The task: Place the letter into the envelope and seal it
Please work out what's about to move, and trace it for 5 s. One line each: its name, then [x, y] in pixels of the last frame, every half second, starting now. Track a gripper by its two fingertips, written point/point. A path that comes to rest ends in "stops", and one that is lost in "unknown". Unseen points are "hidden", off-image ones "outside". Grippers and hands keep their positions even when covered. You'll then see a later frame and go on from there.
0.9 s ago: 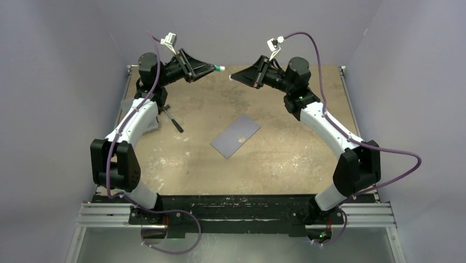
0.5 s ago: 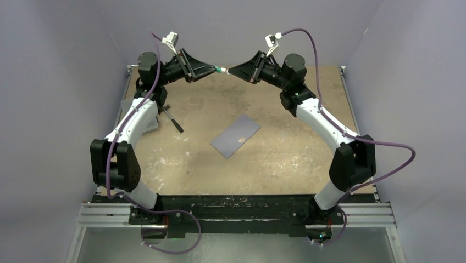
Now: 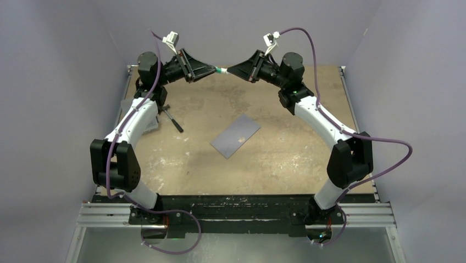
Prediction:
green and white glue stick: [216, 69] [216, 67] [215, 66] [215, 65] [214, 63] [216, 58] [218, 54] [221, 53] [222, 51] [232, 77] [232, 77]
small white glue cap: [227, 70] [226, 68] [226, 67] [225, 66] [225, 64] [227, 59] [229, 55] [232, 54] [232, 57] [240, 82] [239, 79]
robot's left gripper: [215, 69]/[215, 68] [215, 67]/[215, 66] [215, 67]/[216, 66] [216, 67]/[216, 65] [216, 64]/[215, 63] [222, 60]/[222, 60] [224, 57]/[224, 57] [227, 56]/[228, 56] [229, 53]/[230, 53] [234, 77]/[234, 76] [232, 76]/[231, 74]
robot's right gripper: [229, 69]/[230, 69] [228, 67]/[228, 67] [229, 66]/[230, 66] [227, 67]/[228, 66] [224, 63]/[225, 63] [226, 58]/[226, 58] [226, 56]/[226, 57] [228, 55]/[227, 56] [227, 56]/[226, 57] [238, 79]/[238, 81] [239, 84]/[240, 89]

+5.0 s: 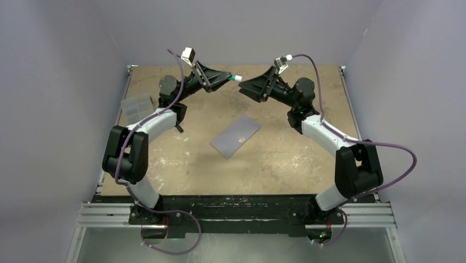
green and white glue stick: [232, 77] [231, 77] [230, 76] [231, 70] [230, 85] [207, 131] [194, 145] [187, 144] [188, 134] stops
small white glue cap: [239, 78] [238, 78] [238, 77] [240, 72] [236, 88] [213, 133] [200, 147] [193, 144] [194, 135] stops
robot's left gripper: [232, 76]/[231, 74] [231, 76]/[231, 74] [232, 76]/[231, 75] [236, 68]/[236, 67] [231, 81]/[233, 79] [206, 128]/[208, 126] [191, 148]/[192, 145] [185, 145]/[186, 141] [184, 144]/[185, 135] [180, 139]/[183, 129] [165, 114]/[182, 102]
robot's right gripper: [239, 84]/[240, 89] [238, 78]/[239, 82] [238, 79]/[238, 80] [238, 69]/[238, 69] [236, 76]/[241, 84] [246, 89]/[255, 98] [245, 94]/[254, 103] [244, 96]/[253, 105] [244, 95]/[252, 103] [244, 95]/[251, 103] [273, 77]/[291, 82]

